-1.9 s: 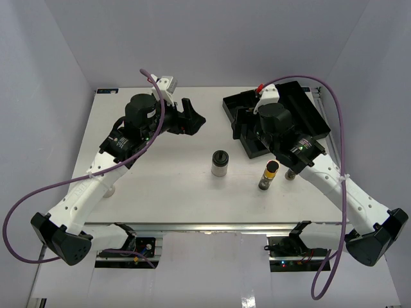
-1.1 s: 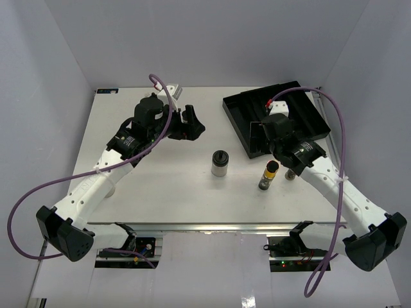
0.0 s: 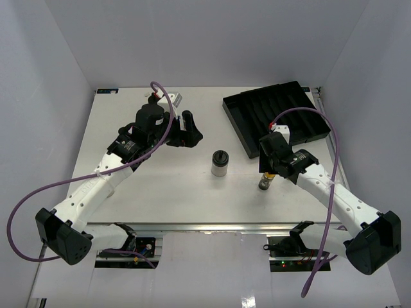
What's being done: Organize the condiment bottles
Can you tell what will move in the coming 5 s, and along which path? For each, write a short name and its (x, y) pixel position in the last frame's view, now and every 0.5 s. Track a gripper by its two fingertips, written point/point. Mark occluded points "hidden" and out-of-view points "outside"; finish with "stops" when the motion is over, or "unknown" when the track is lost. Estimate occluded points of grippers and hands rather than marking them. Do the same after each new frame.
yellow-labeled tall bottle: (268, 175) (274, 162) (290, 130) (293, 120) (293, 121) (293, 124) (292, 125) (292, 126) (292, 126) hidden (292, 126)
robot's left gripper: (183, 133)/(202, 136) (183, 133)/(202, 136) (185, 133)/(205, 136) (186, 130)/(205, 133) (187, 129)/(207, 132) (189, 129)/(208, 133) (189, 130)/(208, 133) (188, 129)/(207, 132) (186, 128)/(206, 131) (173, 127)/(193, 126) (161, 126)/(182, 123)
robot's right gripper: (265, 166)/(279, 167) (269, 151)/(280, 151) (292, 111)/(303, 113) (289, 108)/(300, 110) (289, 109)/(299, 111) (290, 115)/(300, 117) (289, 119)/(299, 121) (288, 117)/(303, 120) (285, 111)/(306, 115) (224, 124)/(242, 116) (208, 150)/(222, 139)

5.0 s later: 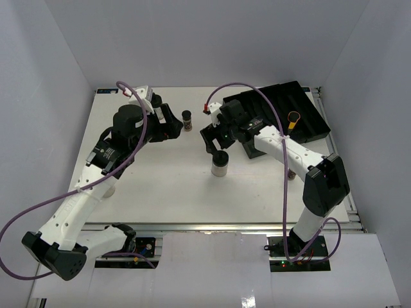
black-lidded jar of white powder: (220, 164) (220, 164) (220, 164) (251, 98) (289, 70) (305, 75) (298, 85) (298, 90) stops
robot's left gripper: (161, 126)/(182, 123) (160, 130)/(181, 127) (159, 130)/(180, 127) (159, 131)/(180, 128) (166, 134)/(186, 132) (169, 133)/(189, 132) (172, 134)/(191, 132) (172, 133)/(192, 132) (173, 135)/(192, 134) (172, 135)/(191, 134) (140, 123)/(161, 114)
robot's right gripper: (208, 150)/(222, 139) (213, 164)/(227, 152) (215, 166)/(226, 157) (213, 115)/(227, 107) (293, 71)/(310, 71) (300, 74)/(315, 76) (294, 85)/(308, 87) (294, 92)/(307, 95) (293, 93)/(307, 95) (292, 91)/(309, 94) (305, 49)/(327, 50)

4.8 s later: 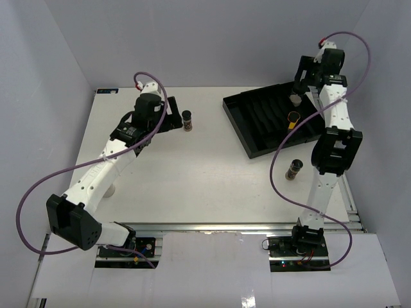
black-lidded jar of beige powder: (104, 184) (104, 184) (104, 184) (104, 184) (105, 184) (116, 178) (155, 168) (196, 161) (205, 159) stops
robot's left gripper: (158, 122)/(179, 118) (111, 145)/(128, 131) (82, 176)/(95, 157) (87, 184)/(99, 165) (92, 184)/(103, 166) (98, 185)/(108, 172) (142, 169)/(156, 162) (191, 158)/(207, 159) (194, 157)/(215, 158) (162, 126)/(184, 121) (123, 141)/(144, 131)
robot's right gripper: (296, 76)/(315, 79) (282, 56)/(304, 53) (265, 72)/(285, 69) (264, 75)/(283, 72) (264, 77)/(284, 75) (264, 79)/(283, 76) (252, 91)/(270, 87) (248, 106)/(267, 101) (248, 107)/(267, 102) (211, 127)/(227, 117) (190, 157)/(205, 145)

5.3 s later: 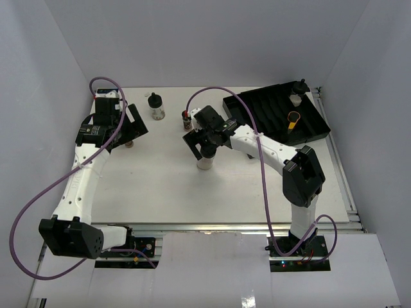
black-lidded jar of beige powder: (207, 157) (206, 155) (206, 159) (206, 160) (206, 158) (212, 143) (249, 88) (318, 95) (312, 98) (308, 102) (307, 103)
robot's left gripper: (125, 139)/(145, 130) (128, 139)/(147, 130) (128, 139)/(148, 130) (129, 139)/(149, 129) (129, 139)/(149, 130) (128, 138)/(148, 129) (131, 138)/(151, 129) (135, 133)/(154, 125) (139, 124)/(158, 117) (141, 117)/(159, 110) (147, 114)/(163, 108)
robot's right gripper: (196, 156)/(212, 144) (199, 156)/(215, 143) (198, 154)/(214, 141) (198, 158)/(214, 145) (202, 162)/(213, 153) (201, 153)/(212, 143) (256, 83)/(272, 78) (312, 95)/(329, 97) (308, 96)/(323, 99) (302, 104)/(316, 107) (302, 102)/(316, 105)

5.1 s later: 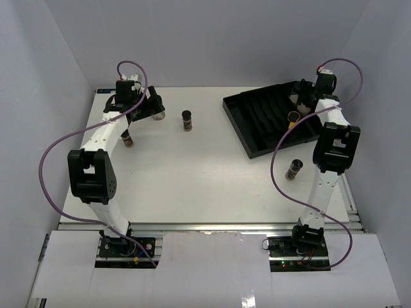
black-lidded clear glass jar: (156, 107) (156, 107) (156, 107) (157, 106) (161, 106) (160, 119) (179, 147) (208, 153) (216, 156) stops
robot's left gripper: (147, 114)/(164, 108) (148, 104)/(165, 100) (149, 107)/(167, 104) (151, 108)/(167, 106) (154, 102)/(168, 101) (153, 112)/(167, 111) (173, 142)/(188, 143) (205, 147)/(220, 150) (207, 147)/(227, 152) (200, 120)/(222, 122) (124, 134)/(143, 126)
robot's right gripper: (301, 101)/(316, 104) (304, 92)/(323, 96) (304, 78)/(325, 83) (297, 91)/(318, 95) (297, 92)/(318, 95) (290, 94)/(311, 97) (283, 88)/(305, 89) (283, 94)/(306, 94) (281, 94)/(303, 93) (251, 98)/(270, 94) (206, 131)/(222, 123)

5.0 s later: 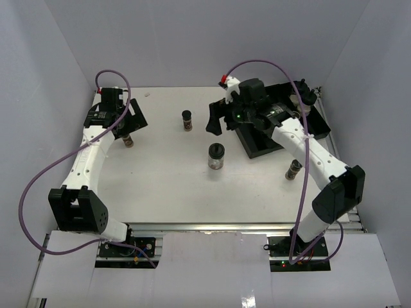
black-lidded clear glass jar: (216, 156) (216, 156) (216, 156) (227, 141) (274, 89) (322, 105) (319, 111) (316, 114) stops
robot's left gripper: (125, 134)/(144, 125) (120, 128)/(139, 118) (123, 129)/(142, 119) (124, 129)/(143, 119) (126, 130)/(145, 121) (127, 130)/(146, 121) (135, 126)/(152, 117) (136, 125)/(153, 117) (137, 126)/(154, 117) (136, 126)/(154, 118) (133, 140)/(150, 131)
robot's right gripper: (207, 129)/(224, 120) (206, 152)/(223, 142) (209, 157)/(223, 148) (211, 146)/(223, 138) (273, 83)/(290, 81) (319, 102)/(336, 106) (314, 107)/(329, 112) (312, 108)/(327, 113) (309, 112)/(324, 117) (306, 106)/(325, 112) (266, 100)/(287, 99)

